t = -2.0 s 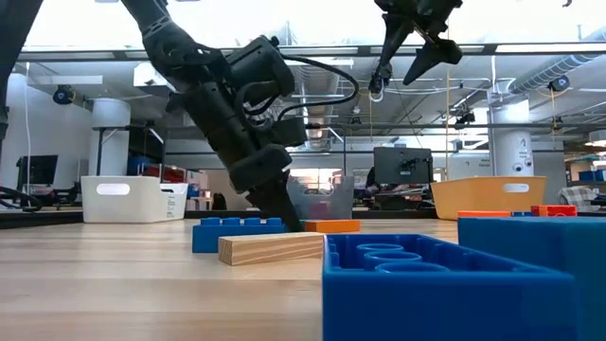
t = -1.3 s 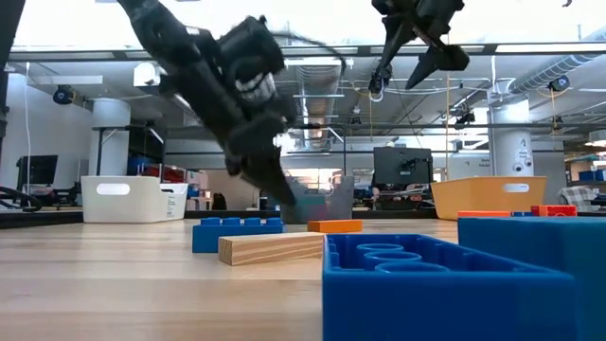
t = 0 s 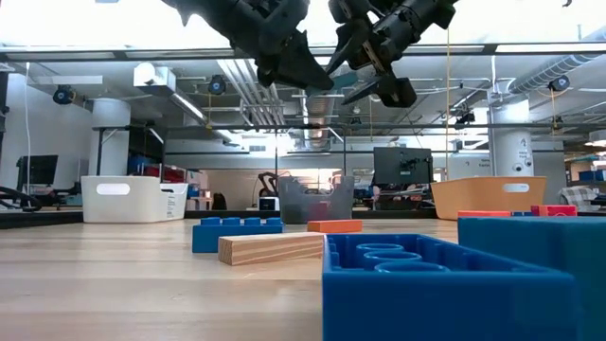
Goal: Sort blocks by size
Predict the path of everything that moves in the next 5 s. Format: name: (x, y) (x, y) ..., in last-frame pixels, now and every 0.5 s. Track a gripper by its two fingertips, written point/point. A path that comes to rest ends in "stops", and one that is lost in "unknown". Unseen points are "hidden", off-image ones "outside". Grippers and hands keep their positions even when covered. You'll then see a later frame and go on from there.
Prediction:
teal block: (339, 82) (339, 87) (369, 116) (436, 142) hidden hidden hidden hidden hidden hidden hidden
left gripper: (330, 90)/(333, 84) (322, 95)/(330, 90) (305, 112)/(317, 105) (287, 129)/(300, 121) (279, 134)/(293, 126) (254, 135)/(265, 128) (237, 142)/(245, 135) (237, 152)/(244, 145) (234, 173)/(243, 165) (228, 210)/(242, 197) (221, 246)/(242, 230)
right gripper: (326, 75)/(342, 104) (329, 82)/(339, 97) (363, 113)/(372, 118) (432, 140)/(440, 142) (465, 156)/(480, 151) (450, 157)/(470, 151) (435, 152)/(458, 149) (428, 149)/(453, 148) stops

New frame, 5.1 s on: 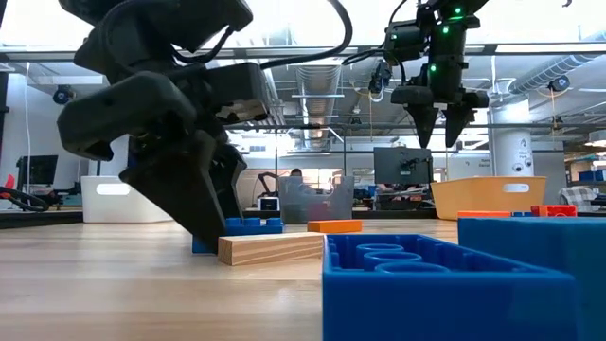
blue studded brick: (238, 235) (232, 197) (227, 159) (185, 154) (140, 159) (114, 183) (108, 197) stops
left gripper: (220, 254)/(241, 237) (222, 209)/(227, 198) (224, 163)/(213, 159) (189, 155)/(167, 153) (145, 161)/(122, 157) (120, 167)/(99, 160) (116, 158)/(93, 157) (116, 143)/(91, 152) (11, 132)/(0, 134) outside outside
right gripper: (423, 148)/(449, 148) (422, 148)/(448, 148) (421, 148)/(446, 148) (417, 147)/(443, 147) (413, 144)/(440, 146) (411, 143)/(438, 146) (409, 143)/(437, 146) (406, 142)/(434, 146) (403, 141)/(430, 145) stops

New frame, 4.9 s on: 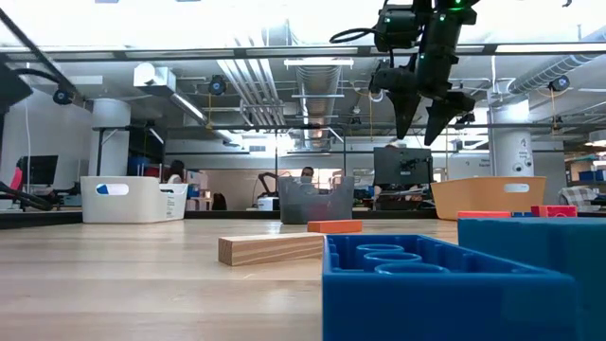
small green block: hidden hidden hidden hidden hidden (168, 110) (302, 116) hidden hidden hidden hidden
left gripper: outside outside outside outside outside (165, 115)/(175, 108) (297, 120)/(311, 110) (300, 139)/(313, 130) (302, 157)/(316, 149) (294, 152)/(308, 144) (268, 111)/(281, 99)
right gripper: (400, 139)/(427, 146) (399, 139)/(427, 146) (399, 139)/(426, 146) (398, 139)/(425, 146) (397, 139)/(423, 146) (393, 133)/(419, 142) (394, 114)/(419, 128) (395, 113)/(420, 127) (396, 113)/(421, 126) (391, 107)/(414, 121) (375, 101)/(391, 119)

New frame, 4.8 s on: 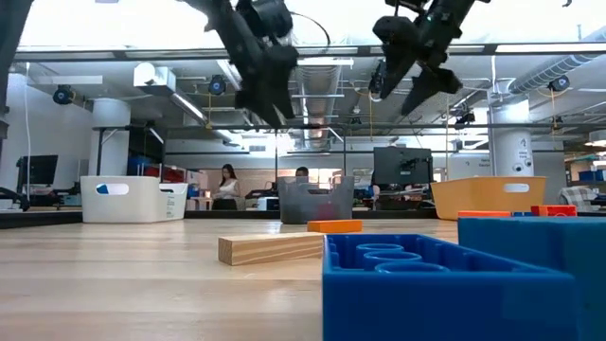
flat orange block: (334, 226) (334, 226) (334, 226) (334, 226) (334, 226) (342, 220) (364, 206) (409, 178) (454, 151) hidden hidden
left gripper: (279, 129)/(292, 119) (252, 83)/(264, 69) (237, 68)/(248, 52) (232, 62)/(241, 41) (228, 56)/(237, 34) (228, 56)/(238, 36) stops
right gripper: (382, 99)/(402, 116) (365, 104)/(375, 125) (359, 158)/(360, 167) (323, 208)/(341, 214) (327, 225)/(339, 230) (334, 220)/(342, 226) (356, 206)/(363, 211) (400, 180)/(411, 180) (444, 153)/(458, 149) (454, 171)/(470, 169) (458, 179)/(471, 178)

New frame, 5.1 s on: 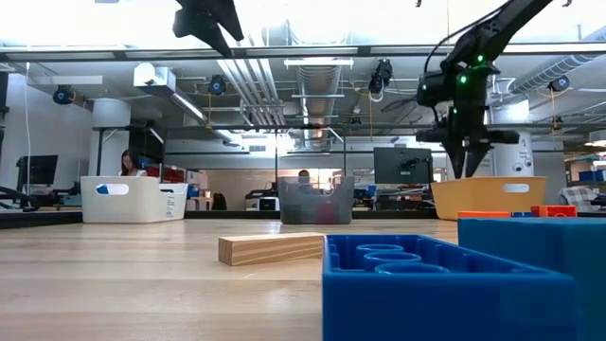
orange plastic brick: (484, 221) (484, 221) (484, 221) (484, 221) (484, 221) (484, 221) (469, 221) (457, 221) (457, 221) (457, 221) (445, 206)
left gripper: (231, 57)/(241, 40) (215, 55)/(229, 33) (199, 45)/(217, 17) (194, 65)/(217, 40) (220, 53)/(246, 28) (224, 52)/(249, 27) (224, 52)/(248, 27) (224, 52)/(248, 27) (225, 54)/(249, 29) (225, 54)/(249, 30) (234, 48)/(250, 28)
right gripper: (457, 178)/(469, 177) (434, 144)/(440, 145) (427, 127)/(431, 129) (471, 163)/(474, 165) (483, 179)/(487, 180) (473, 204)/(477, 206) (457, 213)/(461, 215) (464, 189)/(469, 190) (450, 191)/(475, 196) (451, 232)/(486, 227) (453, 215)/(468, 212)

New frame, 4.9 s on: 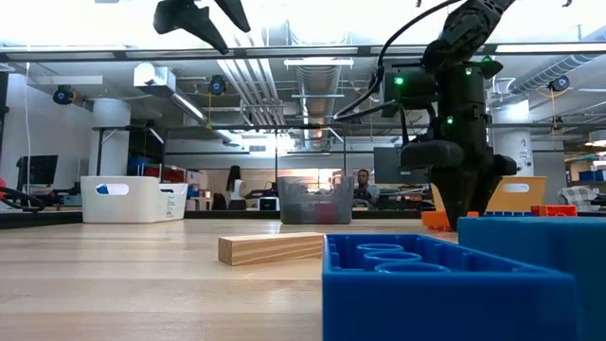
orange plastic brick: (450, 221) (424, 149) hidden hidden hidden hidden hidden (278, 52) (184, 127) (141, 162) hidden
left gripper: (227, 54)/(249, 31) (263, 25)/(256, 14) outside outside outside outside outside (268, 46)/(279, 41) (180, 124)/(194, 122) (134, 166)/(157, 164) (132, 173)/(159, 169)
right gripper: (456, 231)/(472, 227) (441, 152)/(456, 150) outside outside outside outside outside (380, 31)/(395, 63) (385, 62)/(390, 95) stops

